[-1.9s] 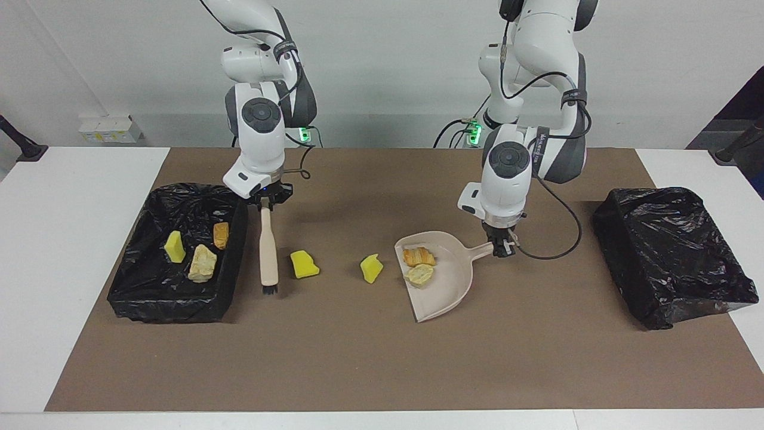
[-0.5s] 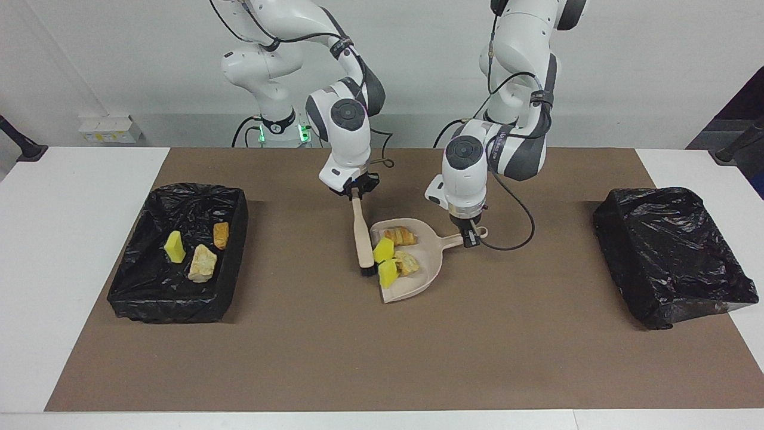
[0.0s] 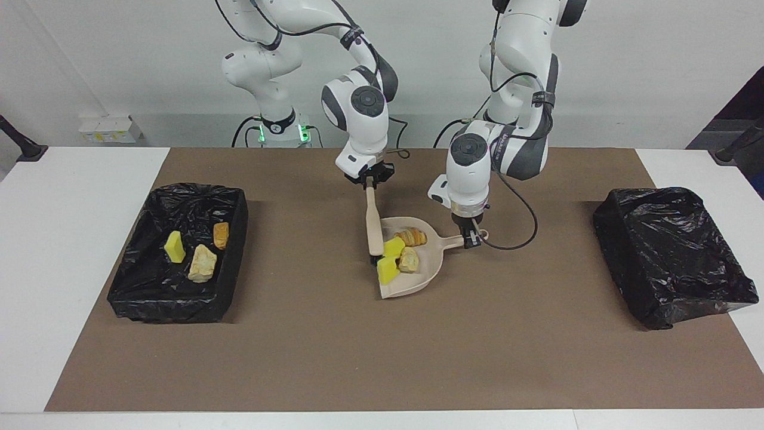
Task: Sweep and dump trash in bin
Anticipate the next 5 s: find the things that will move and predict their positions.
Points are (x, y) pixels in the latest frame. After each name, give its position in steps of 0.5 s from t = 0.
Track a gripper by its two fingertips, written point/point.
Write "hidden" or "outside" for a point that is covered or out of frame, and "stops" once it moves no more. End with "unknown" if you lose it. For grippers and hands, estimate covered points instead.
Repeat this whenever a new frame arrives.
beige hand brush: (374, 223) (382, 216) (379, 214) (373, 211) (369, 210) (366, 211) (383, 204) (420, 190) stops
beige dustpan: (409, 253) (409, 253) (415, 256) (421, 261) (441, 263) (486, 258) (545, 245) (605, 232) (672, 209) (705, 218) (716, 225)
yellow sponge piece: (394, 247) (400, 245) (398, 249) (398, 255) (420, 257) (464, 252) (525, 238) (585, 225) (652, 204) (674, 216) (657, 231)
yellow and green sponge piece: (387, 270) (389, 266) (397, 270) (406, 277) (430, 280) (481, 279) (552, 270) (624, 255) (698, 231) (720, 239) (691, 261)
golden croissant piece: (411, 238) (413, 235) (416, 240) (419, 245) (439, 246) (481, 240) (539, 228) (597, 215) (663, 192) (697, 199) (688, 214)
pale bread piece: (407, 260) (409, 259) (415, 263) (422, 268) (443, 271) (489, 266) (553, 253) (616, 239) (684, 211) (715, 216) (694, 237)
robot's left gripper: (465, 238)/(468, 247) (466, 241)/(469, 250) (470, 243)/(474, 252) (472, 248)/(476, 257) (493, 252)/(497, 262) (542, 245)/(547, 256) (607, 235)/(612, 246) (668, 219)/(675, 230) (738, 190)/(747, 200) outside outside
robot's right gripper: (365, 189)/(373, 188) (372, 181)/(381, 180) (373, 179)/(382, 178) (366, 172)/(375, 171) (362, 174)/(371, 174) (360, 174)/(370, 174) (388, 162)/(397, 162) (413, 155)/(422, 155) (414, 157)/(422, 156) (410, 159)/(417, 159) (408, 161)/(419, 161)

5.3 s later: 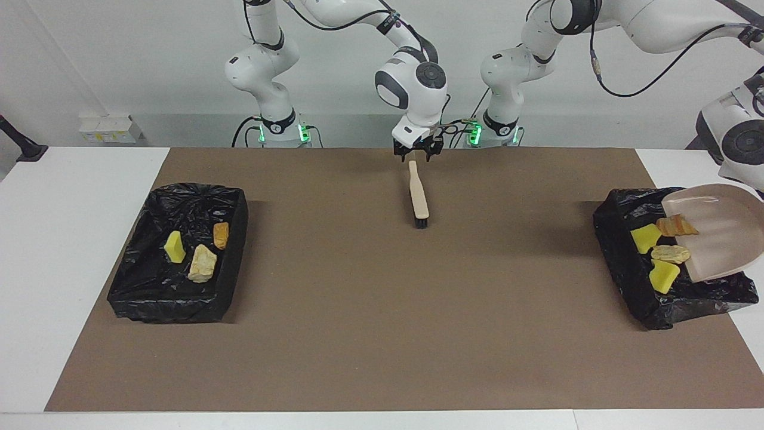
beige dustpan: (720, 231) (752, 209) (710, 214) (655, 224) (577, 249) (510, 274) (447, 290) (421, 290) stops
golden croissant piece: (677, 226) (664, 235) hidden hidden (664, 235) stops
robot's left gripper: outside outside outside (731, 181)/(740, 193) (631, 201)/(642, 210) (533, 220)/(545, 225) (449, 228)/(461, 230) (413, 235)/(426, 235) (442, 237)/(477, 236) (521, 243)/(559, 244) (577, 217)/(616, 220)
robot's right gripper: (404, 161)/(426, 161) (387, 165)/(418, 166) (331, 155)/(366, 159) (249, 148)/(289, 153) (209, 142)/(251, 149) (179, 145)/(223, 151) (183, 141)/(226, 148) (188, 142)/(231, 148) (194, 141)/(237, 147) stops

